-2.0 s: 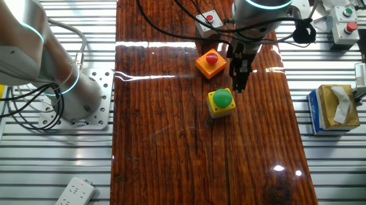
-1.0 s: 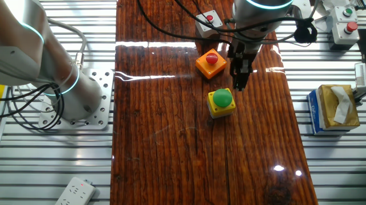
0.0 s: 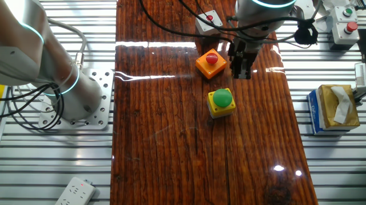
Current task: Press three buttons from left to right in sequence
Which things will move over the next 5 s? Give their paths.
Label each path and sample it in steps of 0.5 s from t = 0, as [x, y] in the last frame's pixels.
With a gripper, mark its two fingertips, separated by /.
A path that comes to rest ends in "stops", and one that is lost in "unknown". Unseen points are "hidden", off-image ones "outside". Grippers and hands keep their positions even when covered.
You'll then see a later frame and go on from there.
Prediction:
gripper: [235, 76]/[235, 78] [234, 79]/[234, 79] [234, 78]/[234, 82] [230, 79]/[232, 96] [224, 72]/[225, 103] [225, 65]/[223, 95] [226, 57]/[223, 86] [226, 49]/[221, 77] [225, 44]/[219, 71] [226, 40]/[220, 67] [230, 36]/[224, 62]

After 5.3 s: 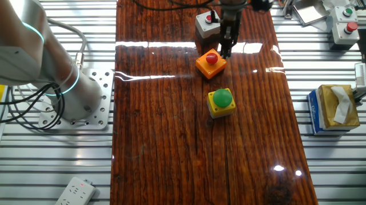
gripper: [232, 32]/[226, 58] [233, 31]/[228, 56] [232, 33]/[228, 54] [229, 31]/[224, 51] [228, 29]/[224, 49] [228, 31]/[223, 51] [229, 40]/[227, 59] [231, 54]/[232, 74] [232, 66]/[233, 88] [229, 76]/[232, 100] [225, 87]/[227, 108]

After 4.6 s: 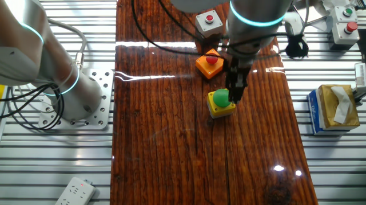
gripper: [229, 78]/[231, 102] [224, 90]/[227, 109] [224, 96]/[228, 118] [226, 97]/[230, 123] [232, 96]/[237, 122] [235, 96]/[240, 121] [235, 98]/[240, 123] [235, 99]/[240, 123] [234, 99]/[239, 124] [230, 99]/[234, 123] [227, 100]/[231, 124]

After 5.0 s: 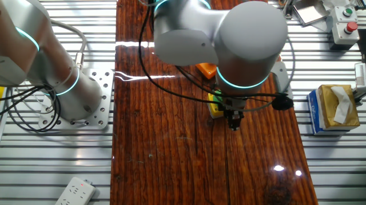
gripper: [227, 100]/[231, 124] [227, 100]/[231, 124] [229, 97]/[233, 121] [233, 80]/[237, 106] [236, 72]/[240, 98] [238, 72]/[241, 97] [236, 61]/[236, 86] [223, 53]/[220, 76] [209, 52]/[206, 74] [204, 55]/[201, 77] [206, 54]/[202, 80]

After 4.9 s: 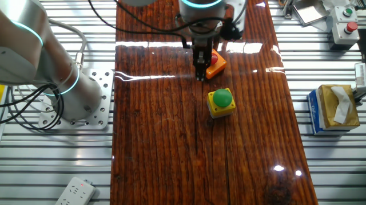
gripper: [205, 54]/[202, 77] [208, 53]/[205, 81] [215, 54]/[212, 82] [222, 56]/[219, 79] [224, 58]/[221, 79] [224, 58]/[221, 80] [220, 56]/[218, 77] [216, 55]/[215, 76] [212, 58]/[212, 79] stops

